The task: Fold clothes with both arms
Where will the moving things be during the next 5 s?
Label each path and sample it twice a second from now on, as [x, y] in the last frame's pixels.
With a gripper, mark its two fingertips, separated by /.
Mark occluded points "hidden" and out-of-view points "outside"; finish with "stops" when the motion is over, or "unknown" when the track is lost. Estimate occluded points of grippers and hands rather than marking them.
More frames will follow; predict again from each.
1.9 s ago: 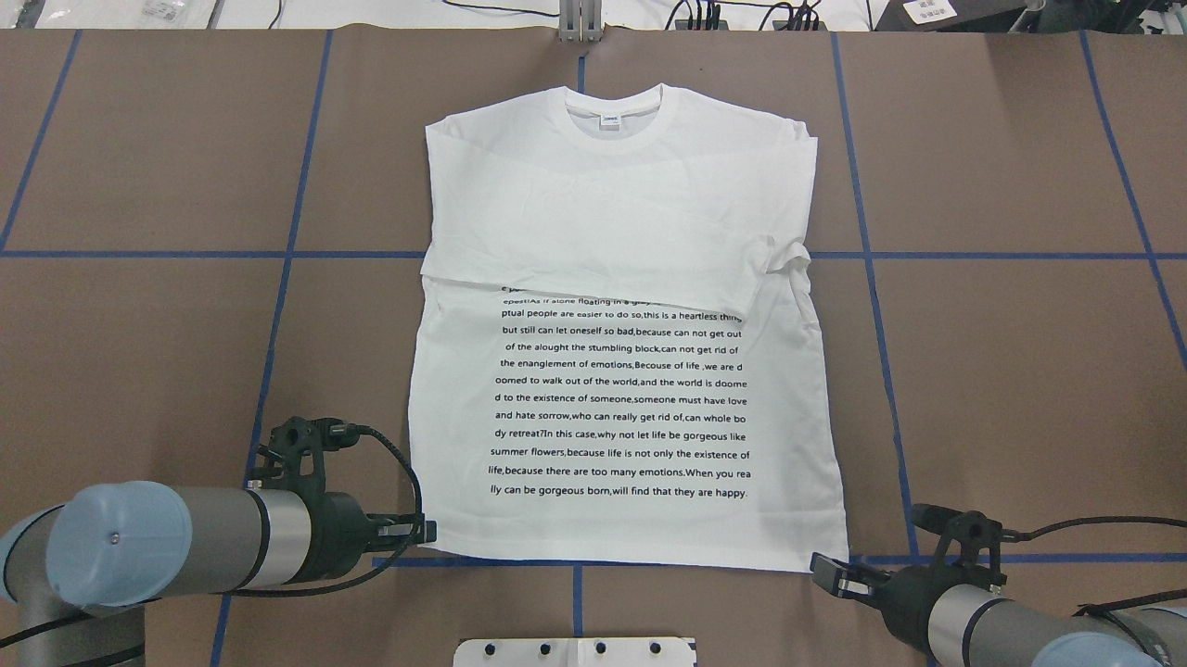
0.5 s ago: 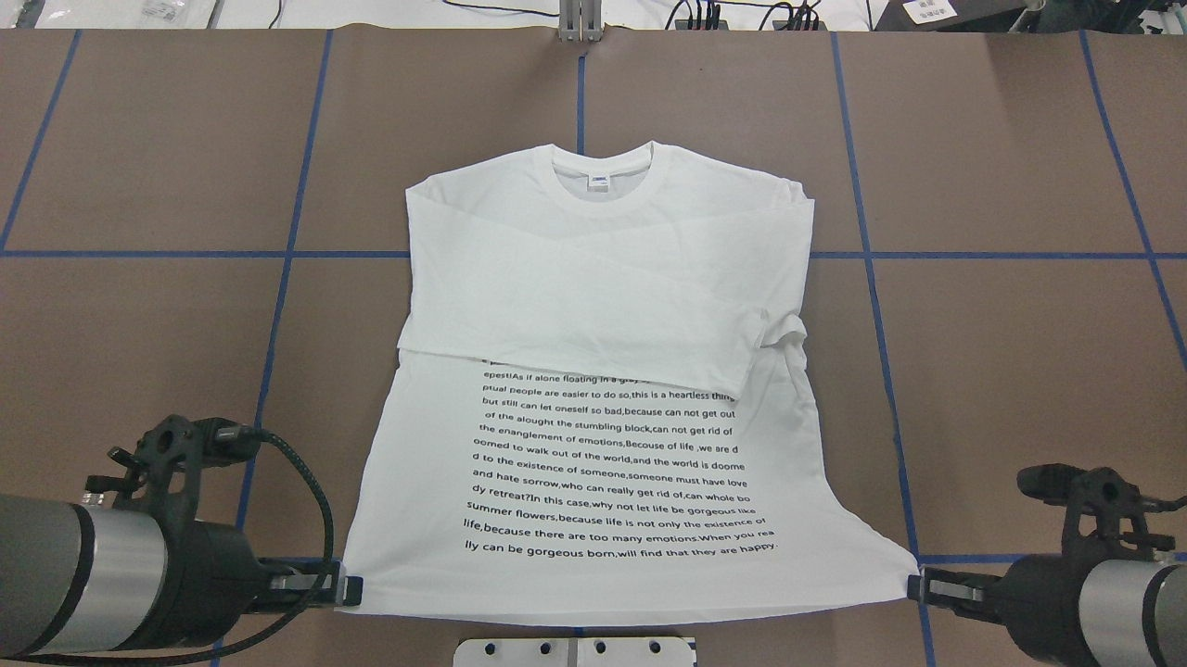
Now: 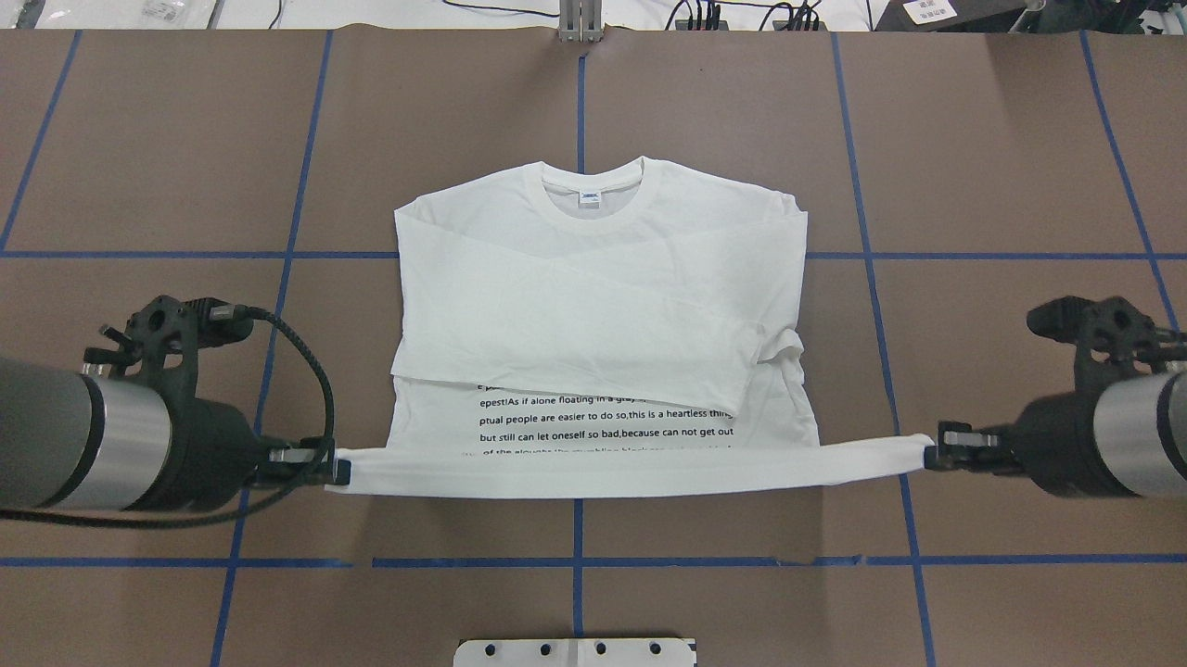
white T-shirt: [603, 343] [602, 317] [601, 291] stops
robot's left gripper: [346, 470]/[348, 470] [340, 288]/[342, 288] [370, 217]/[372, 217] [386, 175]/[389, 175] [404, 172]/[406, 172] [404, 176]/[406, 176] [389, 181]/[414, 183] [356, 244]/[419, 251] [376, 337]/[438, 341] [378, 361]/[437, 365] [387, 364]/[433, 366]
robot's right gripper: [925, 457]/[927, 457] [858, 282]/[860, 282] [838, 181]/[840, 181] [814, 142]/[815, 142] [797, 150]/[799, 150] [786, 172]/[788, 172] [774, 166]/[800, 166] [757, 163]/[826, 158] stops

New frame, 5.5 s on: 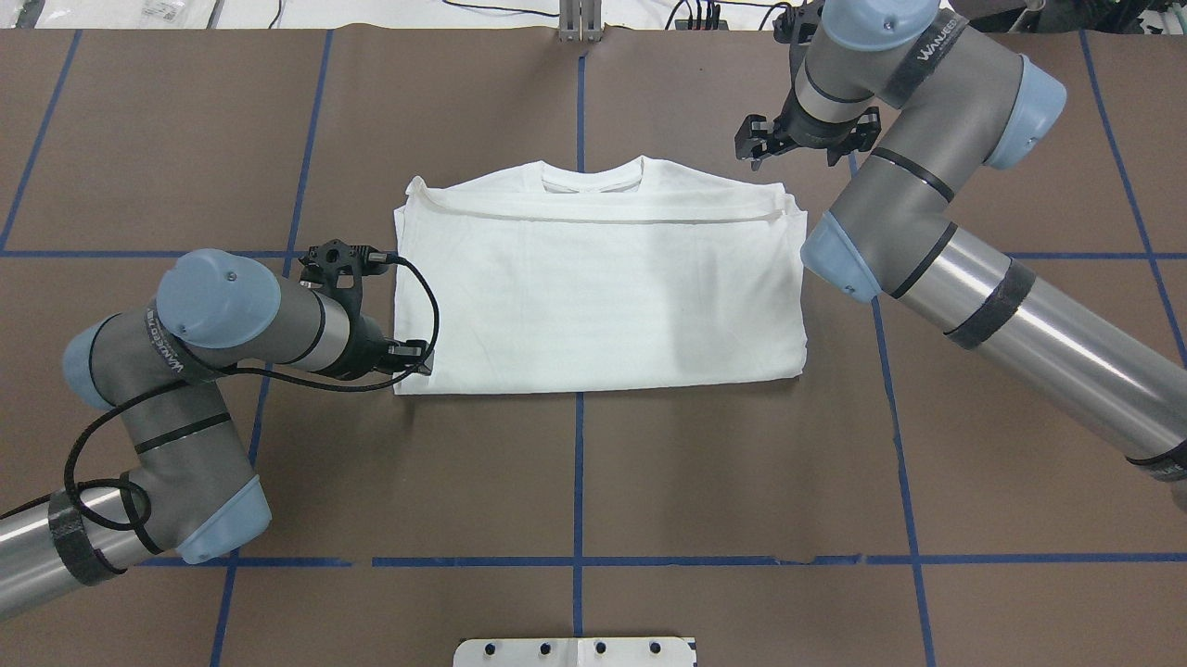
white T-shirt: [599, 282] [599, 282] [597, 282] [557, 286] [471, 280] [427, 261] [395, 246] stops
robot's left gripper: [395, 366]/[429, 367] [400, 376]/[431, 378] [415, 379]/[418, 379] [357, 350]/[358, 350] [243, 213]/[244, 213] [229, 123]/[230, 124] [212, 97]/[249, 107] [191, 94]/[255, 111] stops
robot's right gripper: [757, 164]/[827, 160] [760, 167]/[830, 163] [760, 167]/[830, 163] [759, 167]/[829, 163] [744, 174]/[813, 169] [725, 183]/[794, 179] [632, 180]/[700, 181] [542, 178]/[606, 183] [520, 196]/[565, 199] [516, 204]/[547, 205] [520, 204]/[545, 204]

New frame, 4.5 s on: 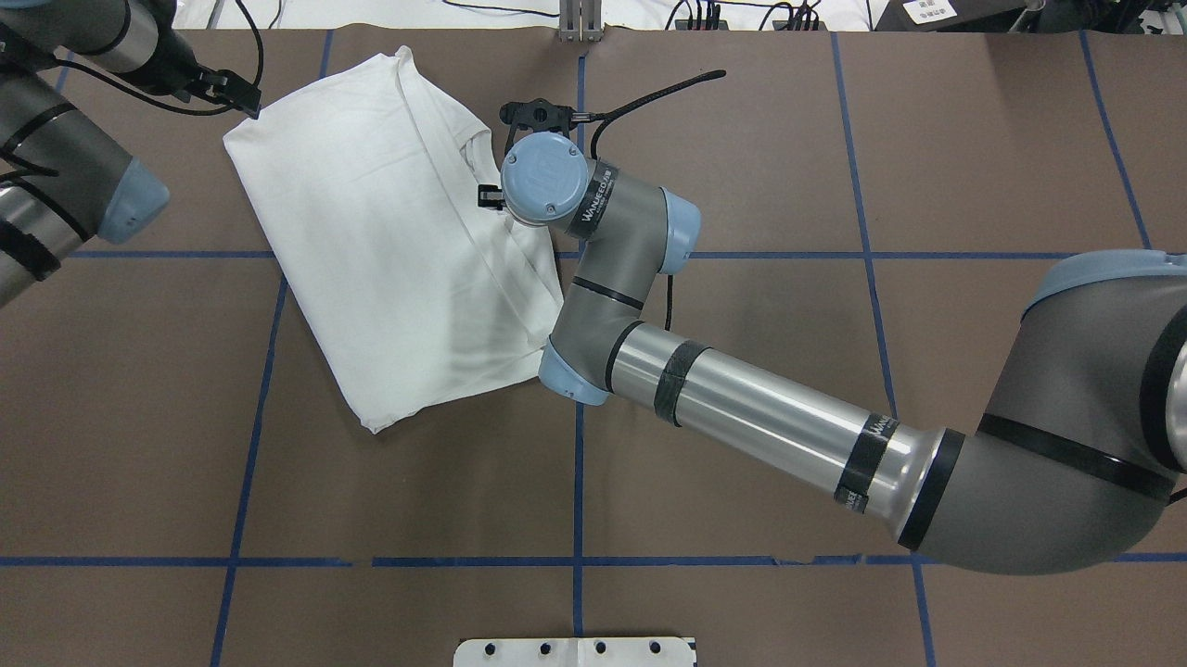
white T-shirt: [395, 246] [395, 246] [395, 246] [395, 246] [409, 250] [445, 265] [492, 290] [539, 315] [569, 332] stops
robot's right gripper: [516, 204]/[547, 205] [520, 204]/[545, 204] [521, 209]/[545, 208] [525, 212]/[540, 212] [530, 209]/[533, 209] [582, 255]/[585, 254] [669, 326]/[672, 326] [690, 363]/[696, 362] [630, 337]/[687, 330] [602, 342]/[669, 331] [603, 393]/[672, 376]

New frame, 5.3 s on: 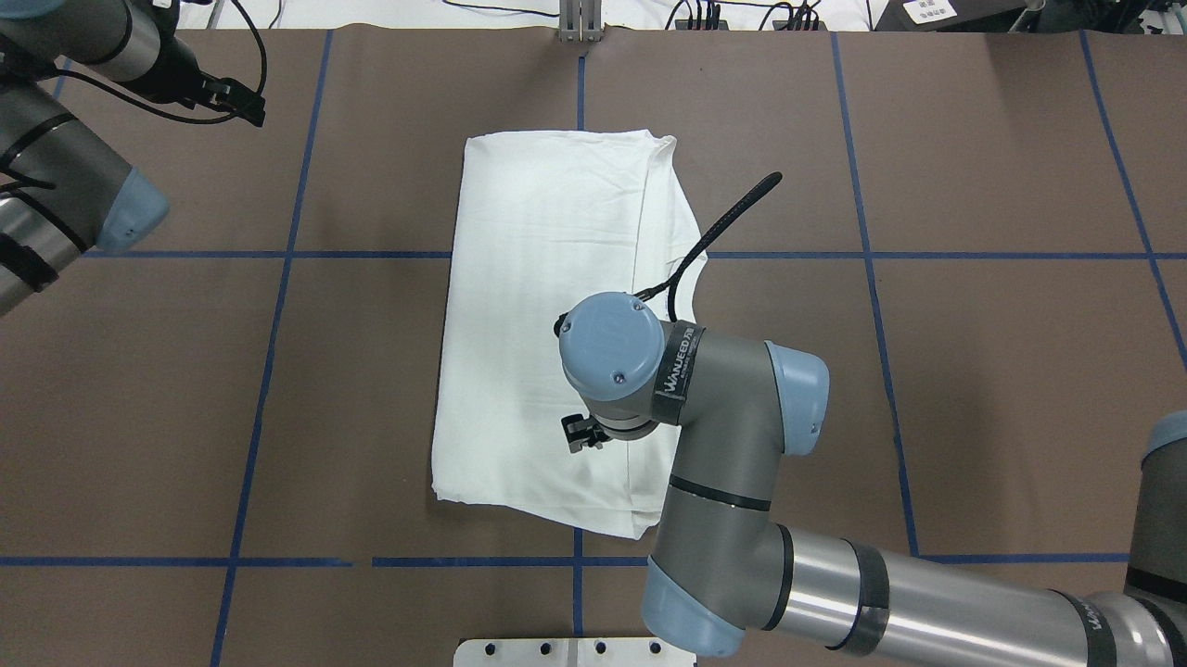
white T-shirt: [569, 332] [569, 332] [569, 332] [569, 332] [571, 337] [579, 345] stops
robot's left gripper: [197, 102]/[260, 120] [198, 102]/[261, 120] [199, 100]/[262, 118] [200, 99]/[263, 117] [199, 99]/[262, 117] [200, 99]/[263, 117] [201, 99]/[265, 116] [240, 181]/[302, 185] [326, 316]/[388, 307] [411, 440]/[470, 424] [425, 470]/[484, 454]
robot's right gripper: [600, 439]/[668, 414] [607, 494]/[664, 461] [629, 494]/[662, 473] [640, 490]/[645, 487] [672, 497]/[673, 497] [709, 516]/[711, 514] [680, 509]/[727, 480] [653, 462]/[727, 439] [671, 453]/[745, 453] [670, 467]/[742, 476] [668, 470]/[740, 480]

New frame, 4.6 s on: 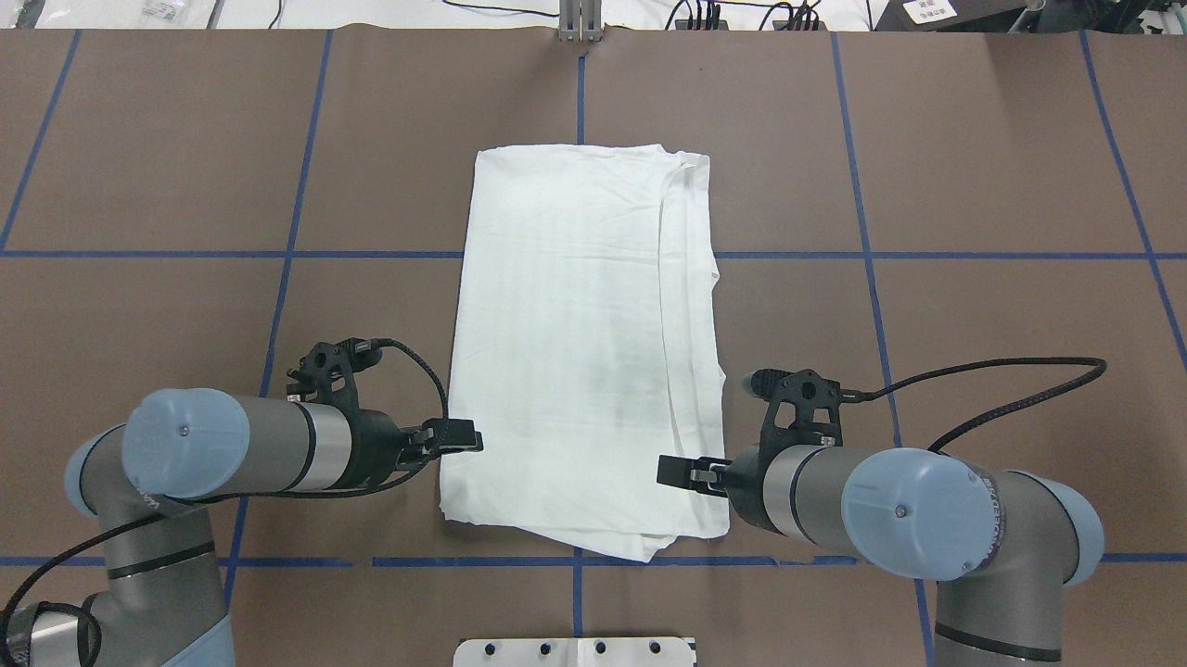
robot's left gripper: [420, 456]/[479, 440] [426, 475]/[486, 459] [430, 490]/[488, 476] [443, 499]/[492, 488] [462, 500]/[489, 494] [477, 497]/[479, 497] stops
robot's right gripper: [669, 468]/[741, 478] [667, 471]/[739, 481] [666, 474]/[738, 483] [666, 476]/[738, 485] [665, 481]/[737, 490] [663, 493]/[730, 524] [659, 496]/[712, 551] [649, 493]/[694, 549] [642, 494]/[686, 549] [642, 499]/[681, 546] [648, 509]/[671, 537]

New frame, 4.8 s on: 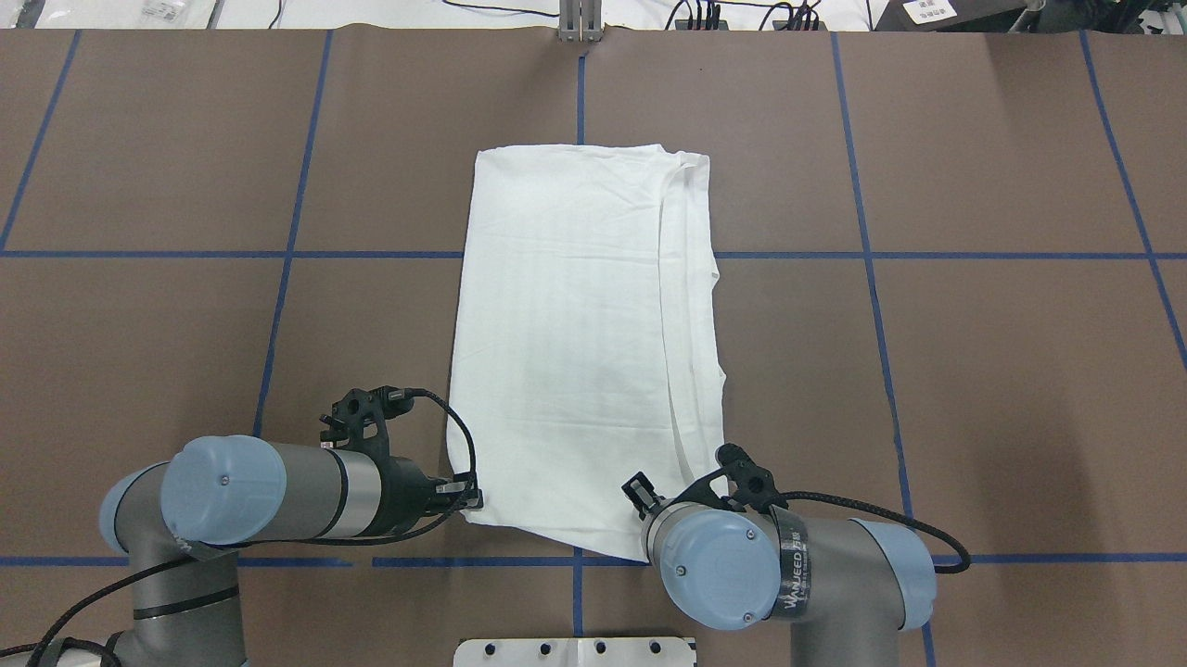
white T-shirt: [584, 350] [585, 351] [588, 356] [586, 383] [582, 382] [582, 345] [579, 328] [574, 314] stops
robot's left gripper: [479, 497]/[480, 497] [479, 497]/[480, 497] [482, 497]/[484, 497] [483, 513]/[485, 513] [469, 512]/[470, 512] [471, 369]/[473, 368] [466, 272]/[468, 272] [465, 252]/[467, 251] [409, 229]/[459, 229] [351, 206]/[413, 214] [348, 204]/[410, 212]
robot's right gripper: [644, 502]/[678, 544] [648, 513]/[665, 535] [655, 525]/[657, 527] [673, 538]/[675, 541] [684, 507]/[687, 510] [672, 390]/[675, 392] [647, 308]/[650, 310] [640, 275]/[643, 277] [612, 248]/[652, 269] [565, 275]/[627, 298] [594, 253]/[654, 267]

